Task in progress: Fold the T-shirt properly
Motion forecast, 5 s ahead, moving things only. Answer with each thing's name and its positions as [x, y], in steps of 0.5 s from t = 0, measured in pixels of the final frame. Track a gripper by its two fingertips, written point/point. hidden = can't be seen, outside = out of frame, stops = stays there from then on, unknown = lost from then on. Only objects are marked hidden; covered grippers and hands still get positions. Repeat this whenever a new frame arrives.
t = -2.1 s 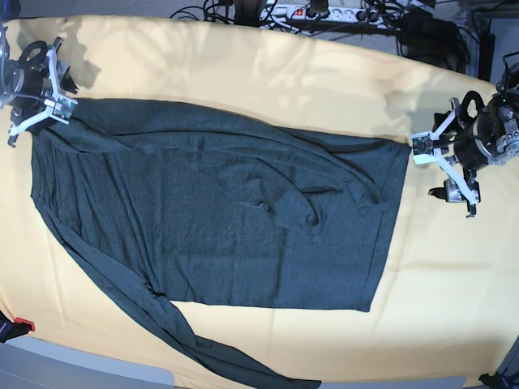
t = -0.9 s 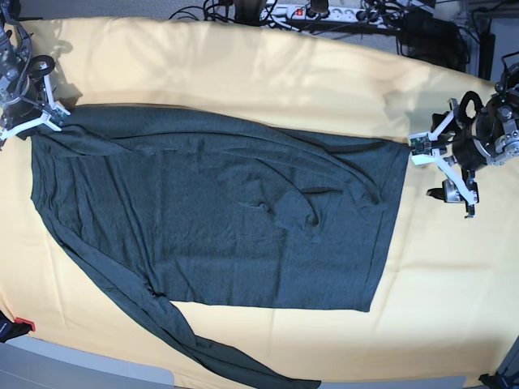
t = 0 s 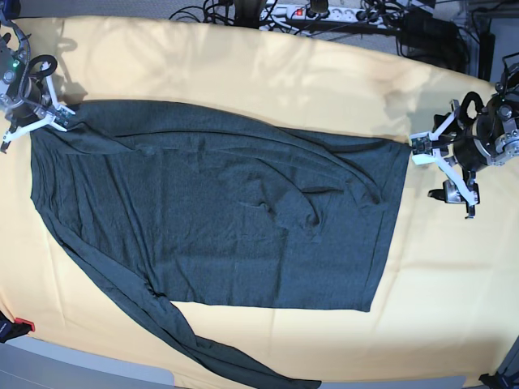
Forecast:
dark blue long-sleeved T-shirt: [208, 216] [208, 216] [208, 216] [208, 216] [207, 216] [206, 216] [206, 217] [205, 218] [208, 216] [216, 207] [222, 185]
robot's left gripper: [429, 199]/[425, 163] [422, 166]/[424, 130] [407, 178]/[408, 145] [400, 179]/[402, 149] [394, 172]/[396, 154] [390, 184]/[392, 161] [376, 189]/[376, 166] [370, 186]/[370, 173] [387, 196]/[387, 194] [409, 164]/[409, 161] [409, 133]/[410, 131]
robot's right gripper: [45, 119]/[42, 125] [42, 121]/[40, 124] [41, 122]/[39, 125] [40, 122]/[38, 125] [40, 122]/[38, 125] [39, 121]/[37, 124] [38, 123]/[36, 126] [38, 123]/[36, 126] [40, 120]/[38, 123] [54, 109]/[52, 113] [48, 81]/[46, 84]

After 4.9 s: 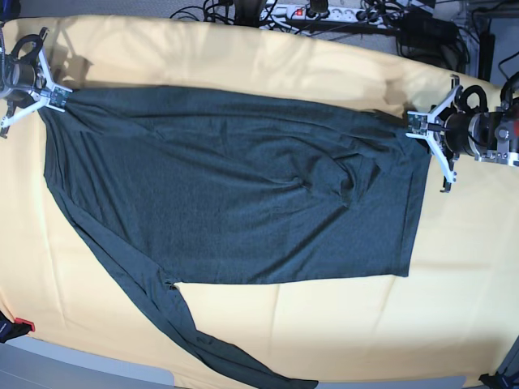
dark blue long-sleeved T-shirt: [222, 191] [222, 159] [224, 151] stops
robot's left gripper: [411, 136]/[412, 133] [418, 105]/[419, 103] [420, 86]/[421, 82] [432, 120]/[437, 88] [428, 209]/[418, 175] [448, 277]/[427, 266] [447, 230]/[430, 231] [419, 229]/[403, 229] [416, 231]/[401, 230] [445, 240]/[427, 241] [406, 233]/[393, 231]
robot's right gripper: [50, 89]/[48, 92] [35, 56]/[34, 59] [40, 52]/[38, 55] [46, 44]/[33, 70] [14, 119]/outside [6, 130]/outside [5, 136]/outside [5, 137]/outside [5, 138]/outside [6, 137]/outside [5, 145]/outside

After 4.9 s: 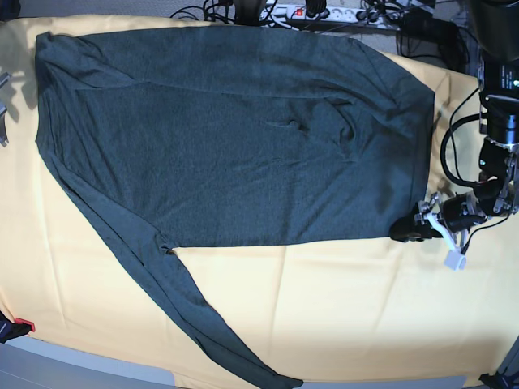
dark blue long-sleeved T-shirt: [225, 148] [226, 151] [225, 155] [225, 156] [225, 156] [225, 156] [225, 156] [225, 156] [225, 156] [225, 159] [223, 173]
robot's left gripper: [408, 234]/[392, 232] [406, 235]/[405, 235] [399, 266]/[398, 266] [392, 258]/[391, 258] [388, 254]/[387, 254] [386, 255]/[385, 255] [386, 255]/[385, 254] [386, 255]/[385, 254] [386, 255]/[385, 254] [388, 268]/[387, 268] [384, 289]/[383, 289]
robot's right gripper: [5, 144]/outside [12, 143]/outside [8, 169]/outside [37, 205]/[12, 212] [34, 247]/[18, 243] [85, 237]/[70, 233] [97, 233]/[80, 230] [115, 228]/[101, 226] [102, 230]/[100, 230] [94, 239]/[92, 239] [83, 252]/[82, 252]

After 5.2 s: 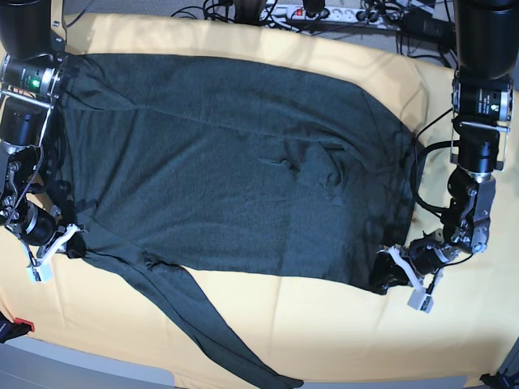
dark blue long-sleeved T-shirt: [223, 178] [222, 177] [218, 170] [219, 162] [219, 157] [219, 154] [219, 150] [217, 144] stops
robot's left gripper: [374, 287]/[374, 287] [362, 283]/[361, 283] [353, 237]/[352, 236] [385, 245]/[384, 245] [397, 247]/[396, 246] [394, 237]/[393, 236] [412, 242]/[411, 242] [406, 231]/[406, 230] [406, 216]/[406, 216] [404, 206]/[401, 203] [410, 214]/[395, 200]
robot's right gripper: [83, 261]/[82, 261] [86, 248]/[84, 249] [83, 225]/[82, 225] [86, 208]/[84, 209] [79, 200]/[78, 201] [77, 199]/[76, 200] [77, 196]/[76, 197] [70, 184]/[68, 185] [71, 168]/[70, 169] [74, 166]/[67, 171] [57, 214]/[37, 225]

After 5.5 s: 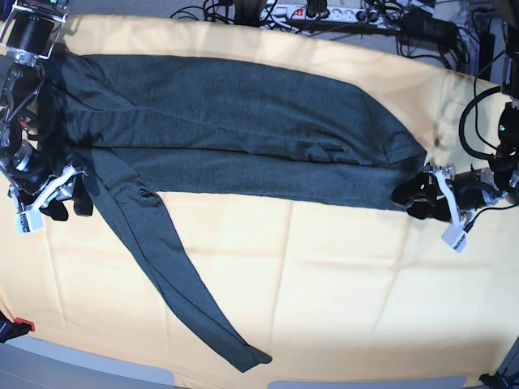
robot's left gripper: [409, 214]/[395, 201] [409, 214]/[395, 201] [405, 214]/[390, 201] [402, 214]/[387, 201] [397, 214]/[383, 201] stops
robot's right gripper: [88, 220]/[66, 224] [113, 230]/[96, 228] [140, 234]/[125, 231] [130, 234]/[129, 234] [130, 224]/[128, 225] [148, 182]/[145, 185] [156, 137]/[154, 140] [163, 113]/[161, 116] [142, 121]/[115, 151] [128, 191]/[101, 212] [167, 233]/[147, 239]

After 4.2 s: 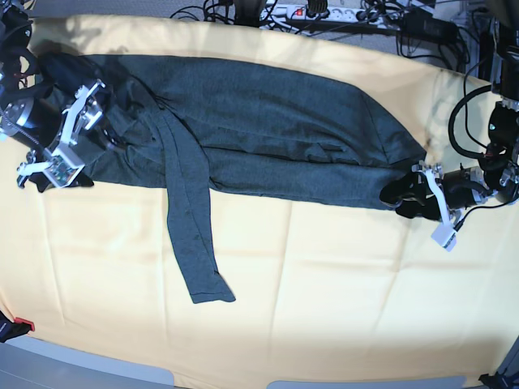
robot's right gripper: [127, 147]/[98, 180] [140, 217]/[116, 230] [179, 236]/[161, 236] [214, 232]/[206, 233] [222, 244]/[221, 245] [256, 202]/[255, 204] [298, 168]/[298, 170] [317, 176]/[316, 178] [340, 188]/[339, 190] [365, 126]/[361, 161] [290, 222]/[276, 256]

